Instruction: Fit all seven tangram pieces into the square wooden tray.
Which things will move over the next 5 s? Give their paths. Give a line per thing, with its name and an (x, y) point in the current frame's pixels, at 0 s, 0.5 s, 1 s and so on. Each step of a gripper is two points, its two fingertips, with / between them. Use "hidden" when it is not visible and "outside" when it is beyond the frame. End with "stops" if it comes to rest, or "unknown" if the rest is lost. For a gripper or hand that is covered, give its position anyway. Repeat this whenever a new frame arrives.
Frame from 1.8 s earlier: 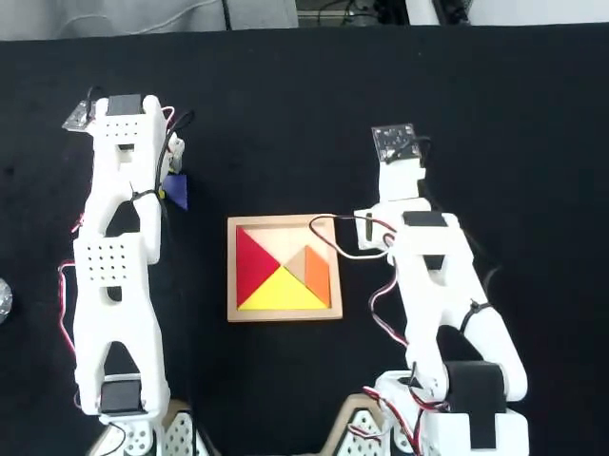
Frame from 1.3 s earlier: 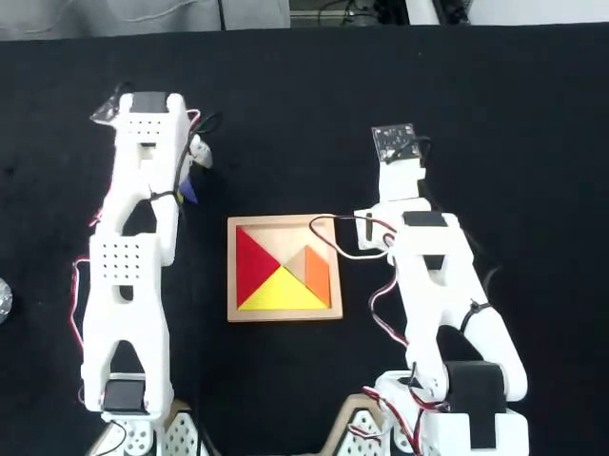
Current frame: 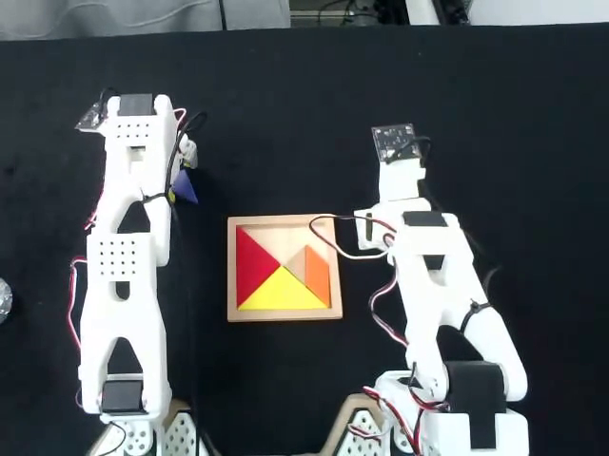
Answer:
purple triangle piece: (182, 188) (207, 196) (232, 203) (283, 221) (314, 232) (316, 237) stops
left gripper: (186, 169)/(171, 198) (213, 178)/(194, 205) (241, 186)/(217, 213) (297, 198)/(270, 226) (326, 211)/(302, 237) (325, 219)/(305, 241) (324, 221)/(305, 242) (335, 205)/(303, 240) (265, 189)/(220, 237) (199, 210)/(144, 246) (189, 226)/(130, 253)
right gripper: (383, 231)/(419, 226) (386, 231)/(423, 227) (390, 231)/(427, 228) (407, 231)/(444, 231) (415, 231)/(451, 232) (416, 231)/(452, 232) (416, 231)/(452, 232) (416, 231)/(452, 232) (391, 233)/(425, 230) (359, 232)/(387, 225) (337, 230)/(359, 222)

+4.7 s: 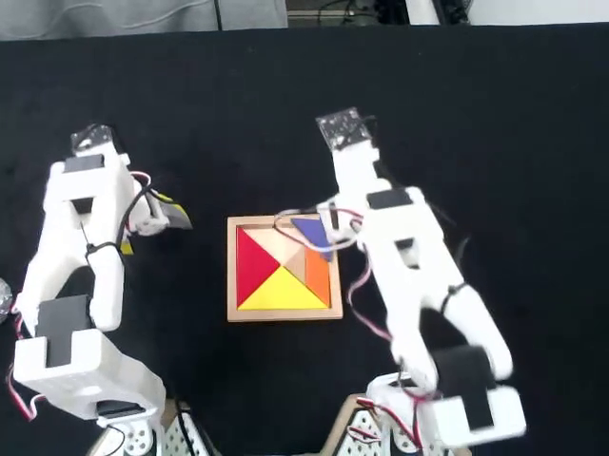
right gripper: (348, 231)/(373, 223) (329, 229)/(349, 221) (331, 230)/(349, 223) (332, 231)/(349, 225) (338, 238)/(354, 231) (327, 239)/(343, 232) (311, 239)/(328, 231) (302, 246)/(320, 236) (323, 242)/(347, 227) (344, 238)/(374, 218) (361, 235)/(395, 211)

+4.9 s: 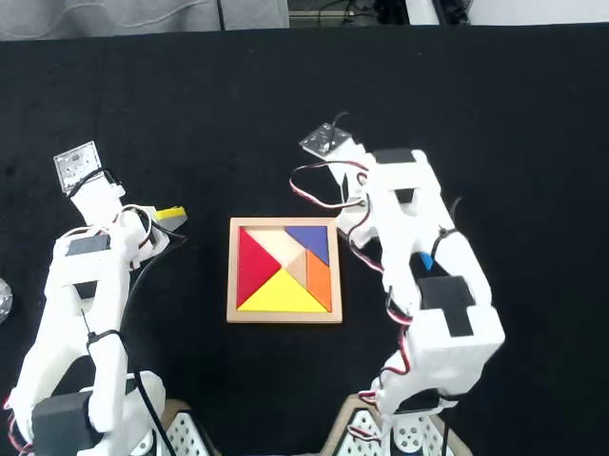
green square piece: hidden hidden (376, 223) (352, 223) (293, 238) (289, 241) (285, 245) stops
right gripper: (361, 235)/(396, 211) (365, 234)/(394, 214) (365, 233)/(389, 215) (340, 232)/(364, 214) (282, 248)/(305, 229) (278, 251)/(301, 232) (274, 253)/(297, 235) (271, 254)/(296, 235) (268, 252)/(298, 231) (267, 244)/(297, 225) (265, 237)/(296, 219)

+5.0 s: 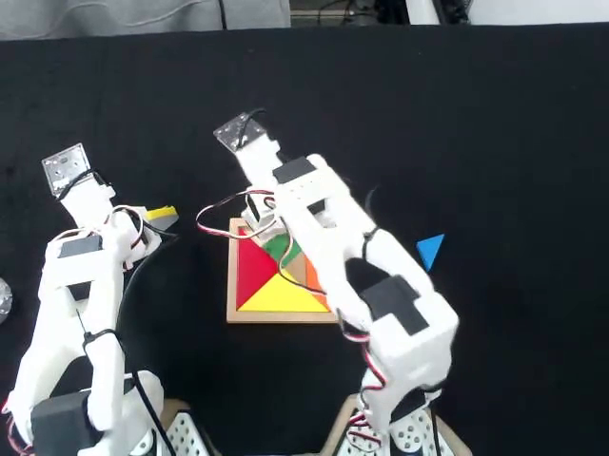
small blue triangle piece: (430, 249) (430, 249) hidden hidden hidden (430, 249) (430, 249) (430, 249) (432, 248) (429, 247) (391, 244)
left gripper: (177, 216)/(121, 259) (177, 216)/(121, 259) (177, 216)/(121, 259) (180, 224)/(123, 266) stops
right gripper: (265, 237)/(296, 219) (268, 236)/(299, 218) (400, 219)/(435, 207) (421, 246)/(456, 244) (422, 247)/(457, 249) (417, 240)/(451, 245) (418, 243)/(450, 247) (418, 243)/(446, 249) (422, 244)/(444, 249) (419, 244)/(440, 248) (385, 244)/(399, 242)

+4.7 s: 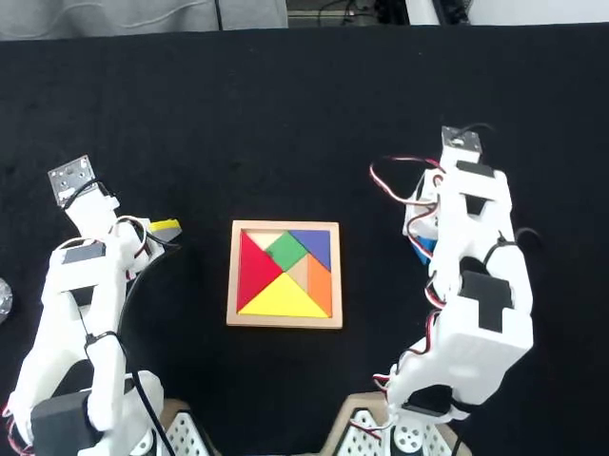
small blue triangle piece: (427, 246) (367, 242) (306, 238) hidden hidden hidden (264, 236) stops
left gripper: (181, 228)/(124, 269) (181, 228)/(124, 269) (181, 229)/(124, 269) (181, 229)/(124, 269) (181, 229)/(124, 269) (181, 229)/(124, 269) (181, 229)/(124, 269) (152, 184)/(80, 211) (124, 140)/(36, 152) (148, 170)/(64, 179) (185, 219)/(109, 228)
right gripper: (418, 243)/(438, 248) (363, 245)/(373, 238) (307, 246)/(309, 228) (273, 242)/(272, 225) (265, 243)/(263, 226) (269, 233)/(270, 213) (273, 222)/(277, 199) (327, 177)/(360, 157) (380, 131)/(442, 115) (406, 155)/(458, 145) (425, 198)/(457, 193)

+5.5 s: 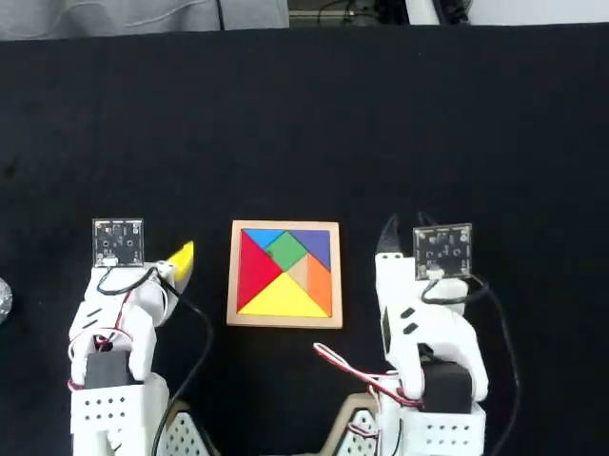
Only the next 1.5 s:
left gripper: (192, 242)/(122, 249) (200, 295)/(135, 302) (202, 312)/(138, 317) (202, 312)/(138, 317)
right gripper: (395, 215)/(421, 213) (388, 271)/(404, 268) (388, 283)/(402, 280) (388, 283)/(402, 280)

